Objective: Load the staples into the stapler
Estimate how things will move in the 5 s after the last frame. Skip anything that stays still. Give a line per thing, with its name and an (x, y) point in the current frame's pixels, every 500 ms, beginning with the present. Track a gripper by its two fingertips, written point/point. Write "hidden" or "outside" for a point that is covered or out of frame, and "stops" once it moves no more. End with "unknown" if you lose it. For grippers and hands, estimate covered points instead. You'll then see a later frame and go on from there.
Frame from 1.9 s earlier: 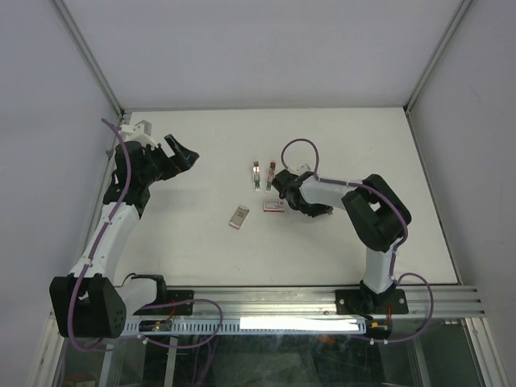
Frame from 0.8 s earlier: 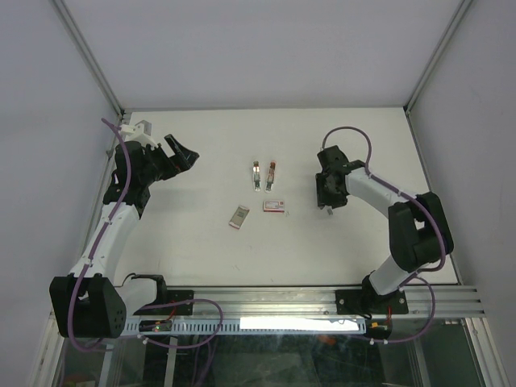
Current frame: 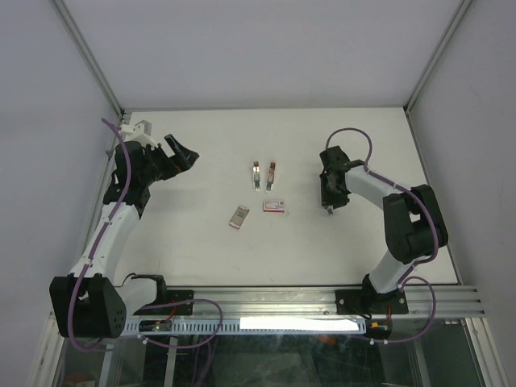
white mini stapler: (256, 176) (256, 176) (256, 176) (256, 176) (256, 176) (256, 176) (256, 176) (256, 176) (258, 178) (261, 183) (263, 186)
small silver staple strip: (330, 211) (330, 211) (330, 211) (324, 208) (295, 190) (283, 183) (296, 186) (295, 187) (290, 189) hidden hidden
robot's left gripper: (176, 163)/(197, 154) (176, 163)/(197, 154) (176, 163)/(197, 154) (176, 163)/(197, 154) (177, 164)/(197, 154) (220, 156)/(238, 151) (248, 150)/(262, 149) (259, 162)/(270, 161) (257, 176)/(268, 175) (260, 184)/(271, 184) (220, 151)/(238, 146)
robot's right gripper: (327, 207)/(334, 206) (328, 208)/(333, 208) (328, 208)/(334, 208) (329, 208)/(331, 208) (293, 184)/(295, 184) (284, 178)/(285, 178) (296, 181)/(298, 181) (295, 182)/(297, 182) (290, 184)/(292, 184) (283, 188)/(285, 188) (269, 187)/(271, 186)

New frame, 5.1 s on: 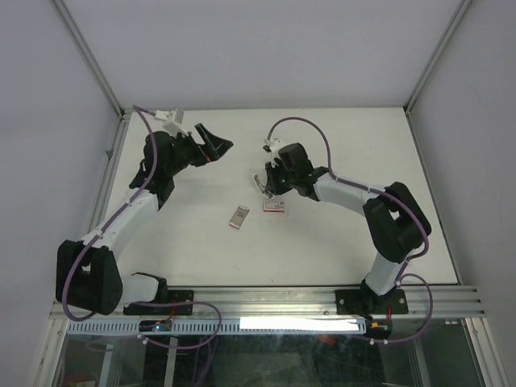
robot's left gripper: (214, 148)/(232, 142) (183, 146)/(207, 143) (179, 147)/(205, 144) (179, 148)/(205, 145) (180, 150)/(205, 147) (179, 150)/(205, 147) (179, 150)/(205, 147) (177, 149)/(203, 146) (177, 149)/(203, 146) (177, 148)/(203, 146) (178, 154)/(203, 150)

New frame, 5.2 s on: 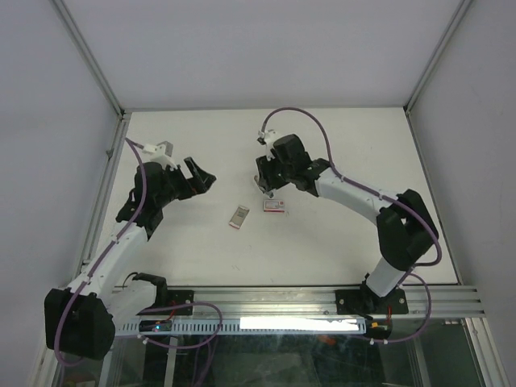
small silver staple strip: (241, 213) (241, 213) hidden hidden hidden hidden (261, 183) (261, 186) hidden hidden hidden
robot's left gripper: (193, 182)/(214, 176) (203, 201)/(222, 193) (199, 201)/(219, 192) (200, 196)/(219, 189) (234, 191)/(246, 199) (259, 190)/(265, 200) (266, 186)/(268, 192) (267, 187)/(268, 191) (267, 190)/(268, 191) (271, 222)/(274, 222) (273, 236)/(276, 235)
robot's right gripper: (260, 184)/(269, 179) (235, 217)/(242, 210) (235, 215)/(240, 209) (237, 211)/(239, 208) (262, 171)/(264, 170) (261, 177)/(262, 176) (260, 178)/(260, 177) (258, 182)/(258, 180) (260, 185)/(260, 180) (289, 168)/(300, 166) (299, 177)/(314, 176)

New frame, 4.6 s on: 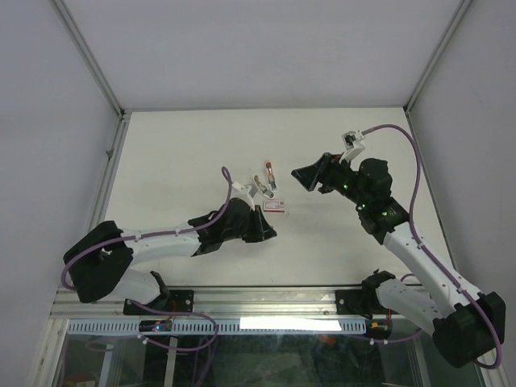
small silver staple strip: hidden hidden hidden (274, 229) (274, 229) (274, 229) (274, 229) (274, 227) (274, 219) hidden hidden
robot's left gripper: (273, 233)/(275, 232) (272, 236)/(275, 236) (267, 233)/(284, 232) (218, 174)/(244, 169) (174, 157)/(199, 149) stops
robot's right gripper: (293, 171)/(306, 170) (301, 177)/(316, 176) (303, 181)/(318, 180) (286, 205)/(300, 206) (271, 219)/(284, 220) (271, 225)/(279, 224) (273, 226)/(279, 226) (274, 225)/(276, 225) (279, 189)/(281, 189) (271, 177)/(273, 176) (269, 175)/(271, 174)

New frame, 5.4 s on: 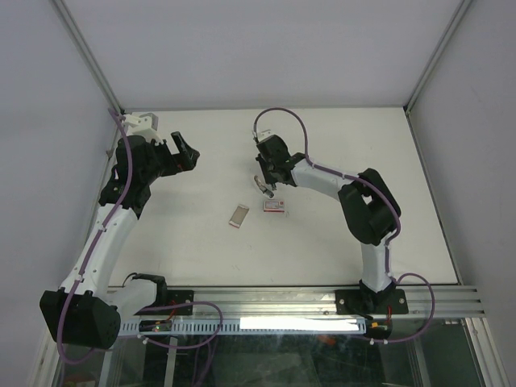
robot's left gripper: (172, 158)/(198, 152) (172, 158)/(198, 152) (171, 158)/(197, 152) (171, 157)/(197, 152) (171, 158)/(197, 152) (171, 157)/(197, 152) (171, 157)/(197, 152) (171, 157)/(197, 152) (171, 156)/(197, 152) (222, 169)/(243, 167) (250, 175)/(268, 173)
robot's right gripper: (270, 176)/(272, 176) (270, 177)/(272, 177) (271, 178)/(273, 177) (270, 178)/(274, 177) (270, 178)/(274, 177) (273, 175)/(277, 174) (272, 175)/(276, 173) (273, 177)/(277, 176) (272, 179)/(277, 177) (281, 180)/(291, 178) (286, 202)/(295, 201)

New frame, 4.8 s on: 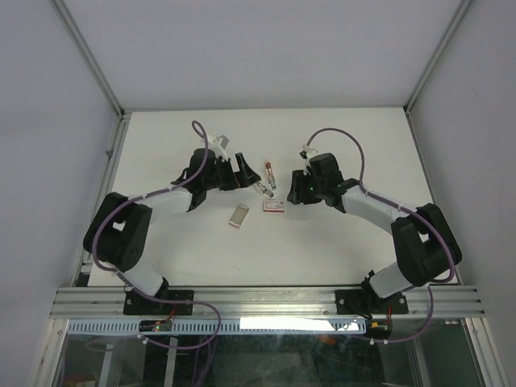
white mini stapler: (263, 189) (263, 189) (264, 189) hidden hidden hidden hidden hidden (271, 196) hidden hidden
robot's left gripper: (241, 180)/(260, 177) (251, 173)/(270, 173) (259, 181)/(281, 188) (263, 184)/(286, 194) (267, 185)/(290, 197) (269, 188)/(286, 198) (272, 190)/(285, 200) (277, 183)/(299, 197) (267, 181)/(286, 191) (274, 184)/(291, 195) (272, 189)/(288, 200)
robot's right gripper: (288, 198)/(298, 197) (284, 197)/(293, 196) (285, 198)/(294, 198) (287, 200)/(296, 200) (291, 201)/(299, 201) (296, 200)/(304, 201) (300, 197)/(307, 199) (303, 196)/(311, 197) (304, 194)/(313, 195) (305, 198)/(314, 199) (306, 200)/(315, 201)

